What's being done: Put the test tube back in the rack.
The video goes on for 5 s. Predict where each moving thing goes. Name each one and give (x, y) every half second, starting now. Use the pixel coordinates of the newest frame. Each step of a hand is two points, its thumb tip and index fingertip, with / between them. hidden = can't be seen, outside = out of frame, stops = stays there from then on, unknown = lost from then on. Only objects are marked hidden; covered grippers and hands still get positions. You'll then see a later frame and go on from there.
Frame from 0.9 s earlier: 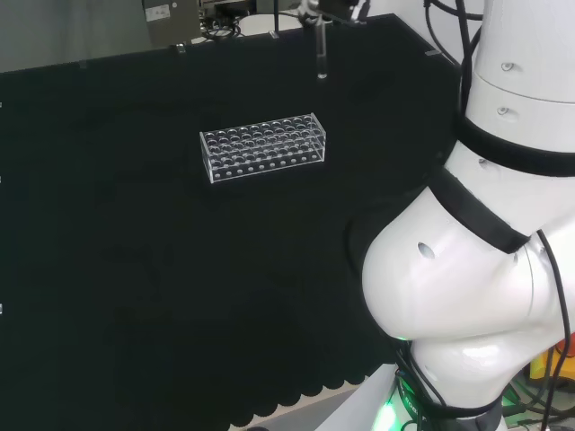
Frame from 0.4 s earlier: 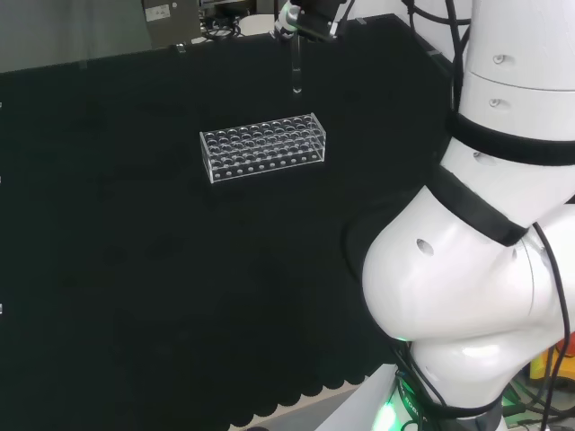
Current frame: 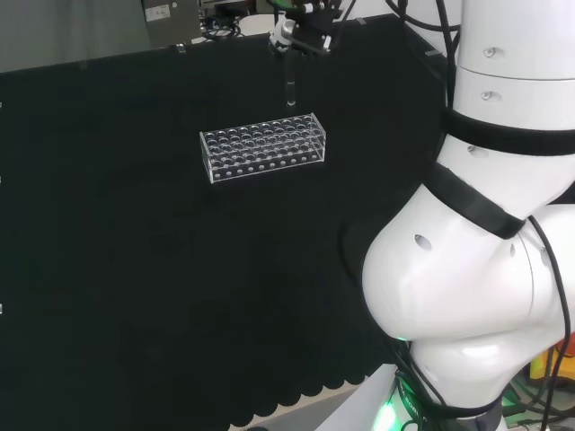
clear glass test tube: (290, 75) (287, 91) (289, 96) (291, 102) (291, 102) (290, 107) (290, 112) (289, 116) (289, 120) (289, 125) (290, 126)
five-fingered robot hand: (287, 37)/(281, 51) (284, 51)/(279, 66) (286, 57)/(281, 72) (288, 63)/(283, 78) (287, 62)/(283, 78) (287, 69)/(282, 84) (286, 76)/(282, 91) (286, 81)/(281, 97) (286, 85)/(282, 101) (286, 95)/(282, 111) (289, 94)/(281, 111)

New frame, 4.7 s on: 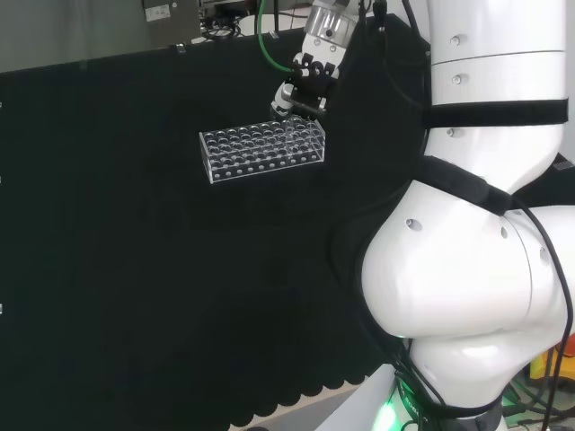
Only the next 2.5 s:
five-fingered robot hand: (287, 99)/(282, 115) (290, 91)/(281, 108) (294, 83)/(280, 102) (296, 67)/(278, 86) (298, 48)/(277, 67) (299, 30)/(276, 48)

